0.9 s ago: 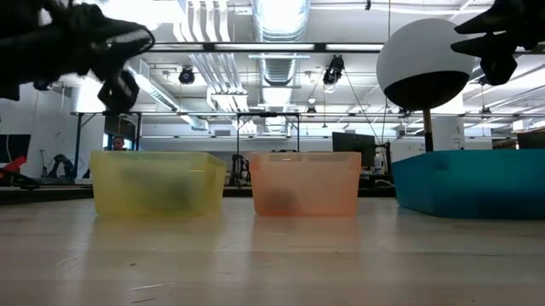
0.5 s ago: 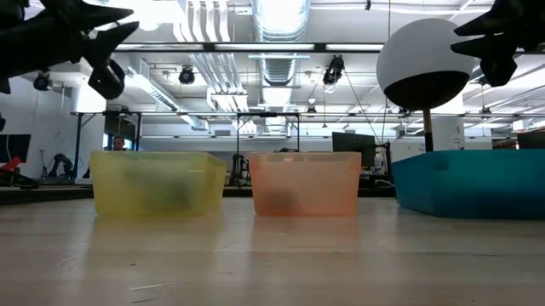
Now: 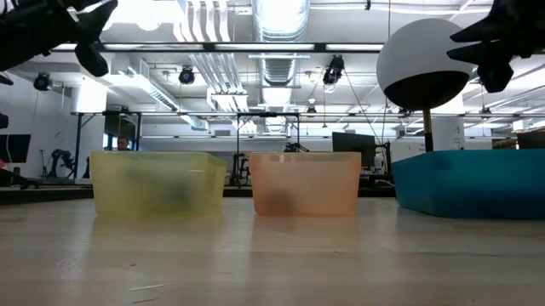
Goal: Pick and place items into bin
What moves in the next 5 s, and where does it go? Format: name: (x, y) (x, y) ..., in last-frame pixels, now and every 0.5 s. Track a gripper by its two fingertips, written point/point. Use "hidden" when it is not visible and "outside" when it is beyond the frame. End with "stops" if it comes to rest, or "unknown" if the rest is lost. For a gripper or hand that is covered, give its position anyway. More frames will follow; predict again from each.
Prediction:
robot's left gripper: (125, 6)/(123, 0) (125, 6)/outside (127, 8)/(125, 2) (133, 14)/(130, 8) (132, 14)/(130, 8) (132, 14)/(130, 8) (133, 14)/(130, 8) (146, 35)/(144, 30) (148, 87)/(149, 84) (149, 91)/(150, 88) (145, 64)/(145, 61)
robot's right gripper: (448, 41)/(445, 53) (434, 97)/(431, 107) (425, 53)/(421, 65) (425, 52)/(422, 63) (447, 37)/(439, 41) (442, 62)/(434, 67) stops

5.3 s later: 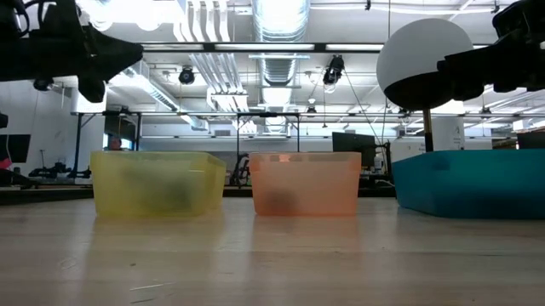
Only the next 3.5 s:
robot's left gripper: (146, 63)/(146, 59) (149, 71)/(149, 67) stops

